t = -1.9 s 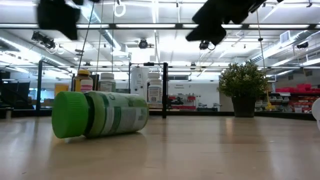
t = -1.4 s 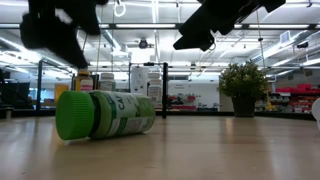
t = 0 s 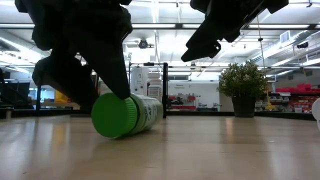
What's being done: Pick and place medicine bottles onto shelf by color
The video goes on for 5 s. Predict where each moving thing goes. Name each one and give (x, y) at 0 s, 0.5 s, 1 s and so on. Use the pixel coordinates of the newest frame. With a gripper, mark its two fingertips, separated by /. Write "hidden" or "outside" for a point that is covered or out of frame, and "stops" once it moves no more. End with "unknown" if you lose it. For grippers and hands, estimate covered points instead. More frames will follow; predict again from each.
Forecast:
green bottle with green cap: (127, 114) (124, 114) (124, 114) (145, 72) (169, 36) (178, 24) (175, 30) (172, 33) (173, 39) (169, 9) hidden
robot's left gripper: (101, 114)/(124, 96) (104, 116)/(126, 105) (94, 131)/(104, 127) (109, 91)/(117, 77) (156, 49)/(167, 25) (157, 43)/(167, 16) (152, 49)/(161, 23) (152, 45)/(159, 20) (140, 33)/(147, 8) outside outside
robot's right gripper: (187, 48)/(183, 60) (186, 49)/(182, 61) (186, 49)/(182, 62) (181, 5)/(170, 25) (177, 23)/(168, 33) (182, 40)/(173, 47) (182, 37)/(174, 47) (180, 35)/(175, 45) (180, 43)/(177, 52) (170, 3)/(170, 21) outside

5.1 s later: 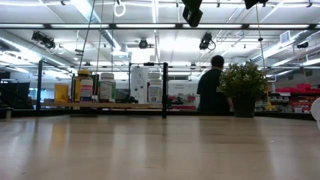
green bottle with green cap: hidden hidden hidden hidden hidden (122, 43) (110, 68) (105, 87) (115, 83) stops
robot's left gripper: outside outside outside outside (138, 2)/outside (113, 35)/(113, 32) (106, 65)/(105, 65) (103, 78)/(98, 79) (113, 71)/(107, 71) (112, 76)/(106, 75) (114, 77)/(108, 76)
robot's right gripper: outside outside outside outside outside/(168, 13) outside/(170, 13) outside/(170, 14) outside/(170, 15) outside/(170, 15) outside/(173, 9) outside/(174, 8)

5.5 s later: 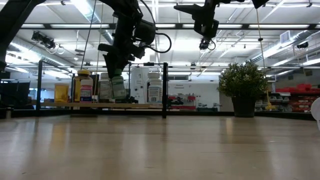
robot's left gripper: (116, 77)/(110, 77) (116, 82)/(110, 82) (116, 83)/(109, 82) (114, 79)/(105, 79) (128, 53)/(125, 54) (149, 26)/(154, 20) outside outside outside (225, 0)/outside outside
robot's right gripper: outside/(176, 8) outside/(177, 6) outside/(178, 5) outside/(181, 0) (221, 23)/(223, 57) outside/(311, 80) outside outside outside outside outside

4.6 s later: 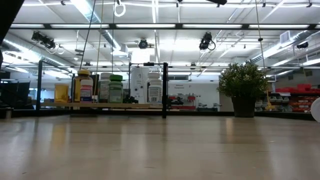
small white bottle with red label: hidden (254, 5) (241, 3) hidden hidden hidden hidden hidden (214, 3) (194, 1) hidden
robot's left gripper: (223, 2)/outside outside outside outside outside outside outside outside outside (194, 7)/(205, 3) outside
robot's right gripper: outside (310, 33)/(300, 49) outside/(248, 6) outside outside outside/(237, 0) outside outside outside/(227, 5) outside/(216, 3) outside

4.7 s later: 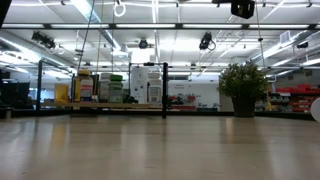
small white bottle with red label: (184, 1) hidden hidden hidden hidden hidden hidden hidden hidden hidden (232, 3)
robot's right gripper: outside/(212, 5) outside outside outside outside outside/(224, 1) outside outside outside outside outside/(238, 2)

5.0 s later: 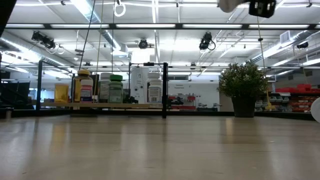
small white bottle with red label: (232, 3) (245, 7) (223, 17) (177, 30) (143, 46) (134, 58) (136, 63) (140, 65) (139, 64) (138, 64) (135, 82)
robot's left gripper: outside (236, 21)/(242, 8) (170, 2)/outside outside outside outside outside outside outside outside outside
robot's right gripper: outside/(238, 2) outside/(255, 8) (232, 4)/(233, 16) (174, 20)/(177, 29) (141, 38)/(145, 43) (135, 56)/(138, 59) (136, 56)/(139, 58) (137, 56)/(140, 58) (140, 59)/(142, 61) (138, 58)/(140, 60) (135, 77)/(138, 78)

